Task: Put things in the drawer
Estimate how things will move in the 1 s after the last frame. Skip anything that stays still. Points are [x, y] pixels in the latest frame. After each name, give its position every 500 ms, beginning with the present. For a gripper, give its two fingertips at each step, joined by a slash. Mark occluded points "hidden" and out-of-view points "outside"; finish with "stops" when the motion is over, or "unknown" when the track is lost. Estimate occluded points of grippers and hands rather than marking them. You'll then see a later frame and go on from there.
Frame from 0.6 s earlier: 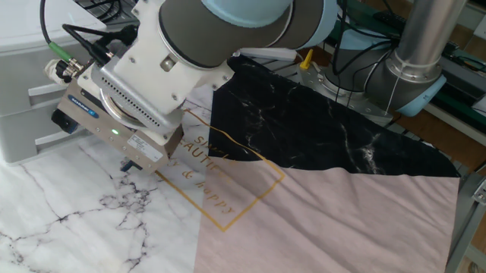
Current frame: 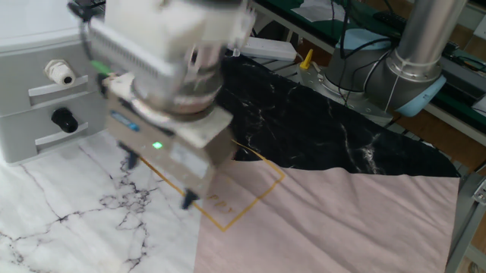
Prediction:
gripper: [171, 192]/[133, 165] [196, 179]/[178, 167] [168, 176]/[164, 174]

